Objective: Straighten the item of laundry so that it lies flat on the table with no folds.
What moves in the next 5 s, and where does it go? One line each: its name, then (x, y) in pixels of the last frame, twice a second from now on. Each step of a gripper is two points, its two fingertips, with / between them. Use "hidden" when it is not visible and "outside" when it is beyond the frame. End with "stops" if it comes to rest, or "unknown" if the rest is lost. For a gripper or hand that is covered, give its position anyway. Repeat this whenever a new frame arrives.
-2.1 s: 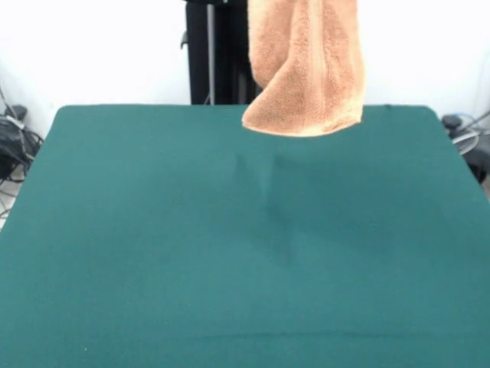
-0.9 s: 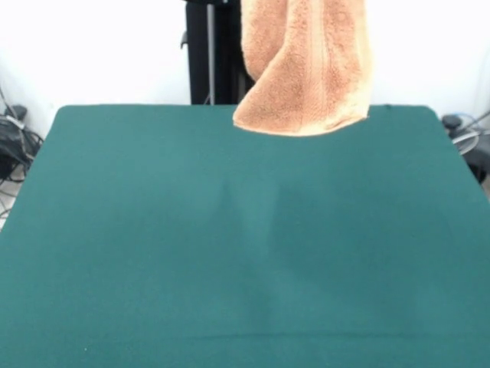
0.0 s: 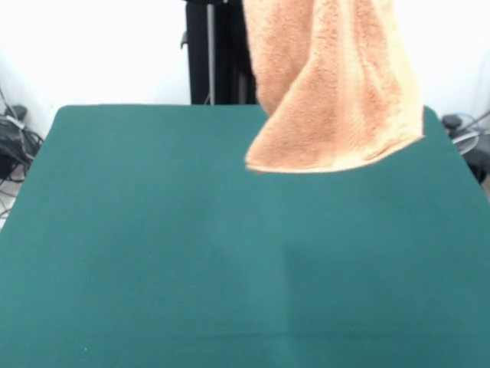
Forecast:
orange towel: (335, 77) (281, 79) (248, 74) (256, 67) (258, 65) (241, 69) (237, 99) (217, 228) stops

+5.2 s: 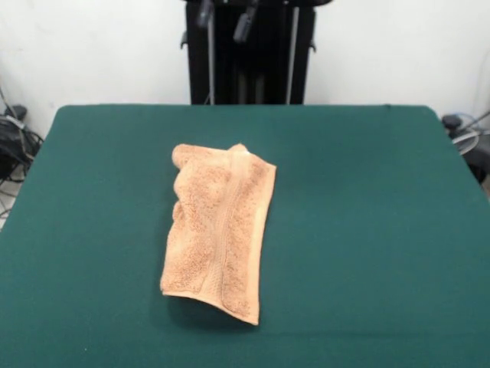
red gripper with black fingers: (201, 25)/(239, 40) outside outside outside (160, 52)/(195, 69) (183, 90)/(216, 103) (219, 120)/(249, 126) (234, 110)/(263, 116) (243, 92)/(272, 99) (236, 97)/(263, 104) (234, 98)/(262, 105)

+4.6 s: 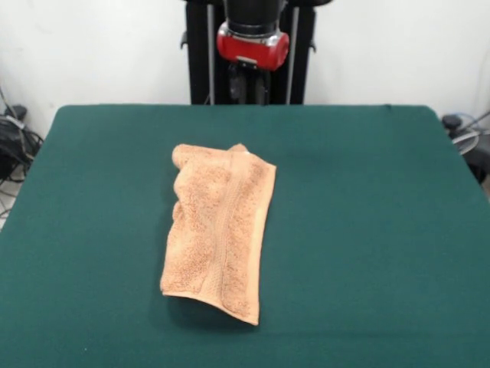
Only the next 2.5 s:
red gripper with black fingers: (234, 97)/(262, 104) (234, 98)/(262, 106) (227, 103)/(257, 112) (219, 111)/(251, 119) (212, 121)/(247, 128) (210, 127)/(245, 134)

